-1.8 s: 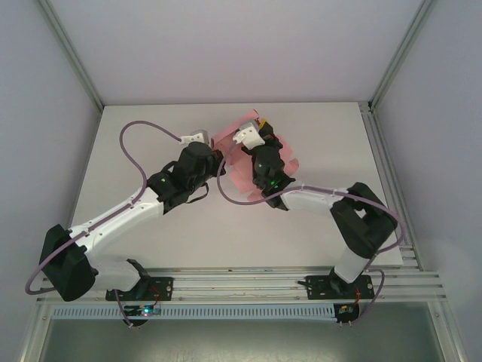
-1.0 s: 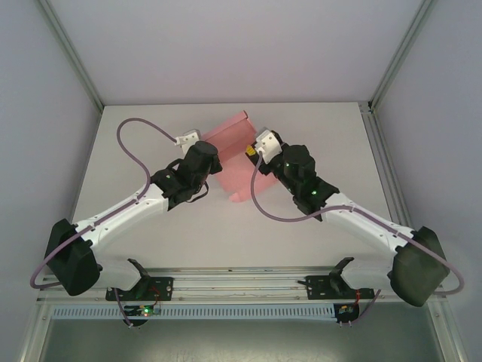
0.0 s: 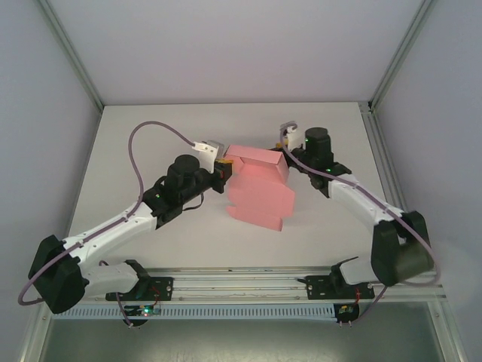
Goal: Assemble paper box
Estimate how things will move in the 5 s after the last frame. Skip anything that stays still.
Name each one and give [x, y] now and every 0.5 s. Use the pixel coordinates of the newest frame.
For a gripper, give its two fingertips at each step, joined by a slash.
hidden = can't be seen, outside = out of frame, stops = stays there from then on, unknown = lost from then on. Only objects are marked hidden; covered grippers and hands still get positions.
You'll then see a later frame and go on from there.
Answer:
pink paper box: [258, 186] [249, 186] [240, 186] [219, 209] [222, 210] [224, 209] [224, 209] [230, 210] [239, 201] [247, 187] [247, 187]
robot's left gripper: [232, 161]/[232, 161] [235, 150]/[235, 150] [232, 153]/[232, 153] [228, 177]/[228, 178] [248, 196]/[248, 196] [258, 168]/[252, 197] [167, 148]/[198, 157] [147, 172]/[178, 171] [163, 173]/[192, 175] [195, 171]/[218, 182] [209, 165]/[224, 176]
robot's right gripper: [260, 151]/[276, 144] [246, 160]/[257, 151] [246, 164]/[262, 151] [303, 158]/[329, 160] [314, 165]/[342, 167] [304, 172]/[330, 172] [238, 173]/[242, 151] [221, 184]/[217, 175] [238, 175]/[238, 174] [267, 169]/[268, 169] [267, 166]/[267, 165]

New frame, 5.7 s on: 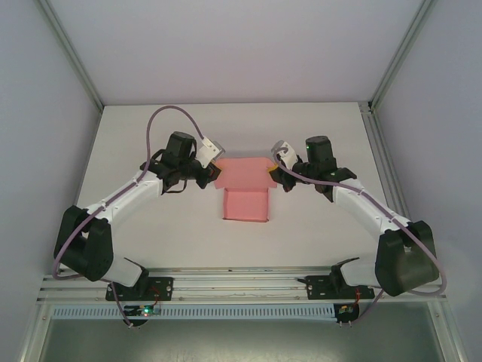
pink paper box: [246, 189] [247, 185] [245, 176] [240, 165] [240, 174] [238, 186] [236, 197] [234, 208] [234, 211] [237, 212] [247, 213]
robot's left gripper: [221, 168]/[221, 169] [222, 171]/[222, 171] [226, 150]/[227, 150] [224, 149]/[224, 149] [222, 165]/[223, 165] [203, 176]/[228, 180] [184, 173]/[211, 171] [189, 195]/[214, 189] [198, 202]/[220, 199] [208, 202]/[229, 205] [228, 197]/[244, 205]
robot's right gripper: [268, 170]/[268, 170] [269, 167]/[269, 166] [269, 144]/[269, 144] [259, 148]/[259, 148] [260, 168]/[260, 168] [253, 177]/[253, 177] [254, 184]/[254, 184] [252, 190]/[253, 190] [249, 202]/[259, 196] [259, 205]/[272, 198] [267, 194]/[287, 189]

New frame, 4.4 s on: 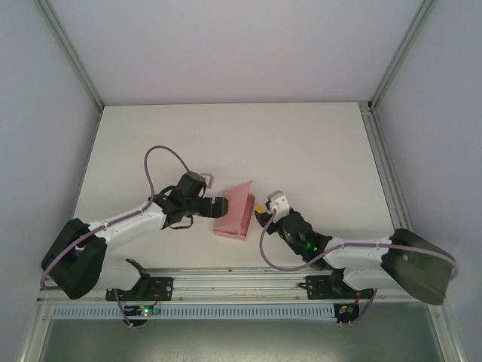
pink paper box: [235, 212] [246, 213] [252, 212] [259, 212] [257, 209] [256, 204] [264, 193] [271, 184] [271, 182] [271, 181] [267, 176]
robot's left gripper: [205, 201]/[226, 204] [224, 200]/[241, 207] [246, 196]/[257, 203] [246, 197]/[251, 199] [243, 196]/[246, 196] [241, 194]/[244, 194] [239, 191]/[244, 190] [242, 165]/[260, 188] [251, 176]/[264, 202] [259, 179]/[266, 193] [249, 173]/[257, 184]
robot's right gripper: [257, 206]/[268, 199] [265, 198]/[284, 191] [279, 190]/[298, 190] [277, 199]/[293, 202] [272, 201]/[285, 207] [258, 197]/[269, 203] [260, 193]/[265, 196] [285, 170]/[291, 176] [276, 171]/[280, 178] [272, 172]/[277, 179] [290, 145]/[305, 159]

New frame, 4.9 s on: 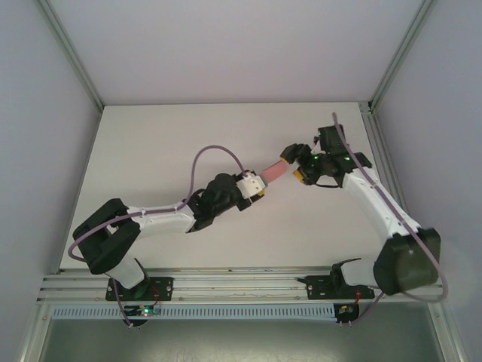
pink paper box: [270, 175] [255, 182] [250, 189] [249, 191] [248, 191] [250, 190] stops
robot's left gripper: [256, 175]/[263, 186] [237, 176]/[245, 185] [237, 188]/[243, 198] [236, 190]/[242, 201] [235, 192]/[241, 202] [237, 191]/[242, 201] [241, 190]/[246, 200] [243, 191]/[246, 202] [242, 191]/[246, 201] [242, 191]/[246, 201] [240, 188]/[245, 201]
robot's right gripper: [282, 157]/[293, 171] [282, 155]/[298, 151] [267, 175]/[277, 165] [268, 179]/[279, 166] [260, 175]/[271, 164] [262, 177]/[275, 167] [278, 173]/[292, 162] [271, 177]/[278, 168] [272, 176]/[273, 176] stops

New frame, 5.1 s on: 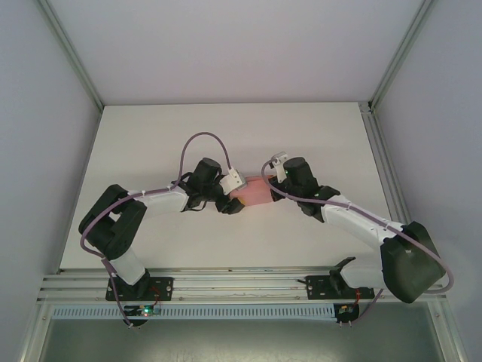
pink paper box: [252, 191] [247, 193] [241, 192] stops
robot's left gripper: [238, 187]/[246, 202] [226, 174]/[242, 193] [214, 172]/[231, 182] [208, 181]/[224, 189] [215, 181]/[224, 185] [218, 184]/[219, 184] [219, 184]/[220, 184] [220, 181]/[221, 181] [218, 182]/[219, 182] [218, 187]/[218, 187] [220, 186]/[221, 186]
robot's right gripper: [270, 179]/[271, 179] [267, 180]/[268, 180] [261, 179]/[262, 178] [262, 179]/[262, 179] [262, 180]/[262, 180] [261, 181]/[261, 181] [261, 181]/[261, 181] [261, 182]/[262, 182] [259, 181]/[259, 180] [259, 186]/[259, 186] [244, 191]/[268, 182]

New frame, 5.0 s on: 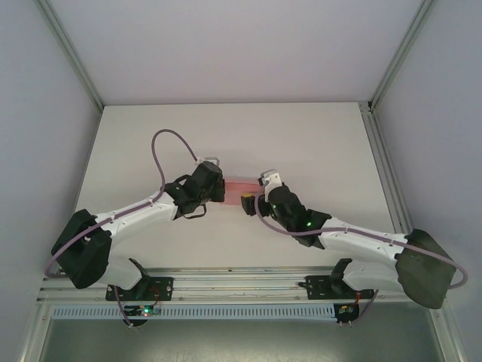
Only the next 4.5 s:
robot's left gripper: [220, 186]/[220, 186] [221, 186]/[221, 186] [219, 190]/[227, 191] [202, 185]/[228, 185] [220, 185]/[228, 182] [226, 183]/[227, 182] [226, 178]/[232, 176] [214, 175]/[234, 171] [165, 171]/[191, 165] [149, 189]/[175, 179]
robot's right gripper: [245, 194]/[266, 185] [256, 177]/[277, 177] [259, 181]/[270, 184] [259, 180]/[266, 182] [259, 180]/[265, 182] [263, 182]/[267, 182] [264, 176]/[268, 176] [252, 167]/[275, 163] [240, 187]/[247, 162] [246, 184]/[246, 174]

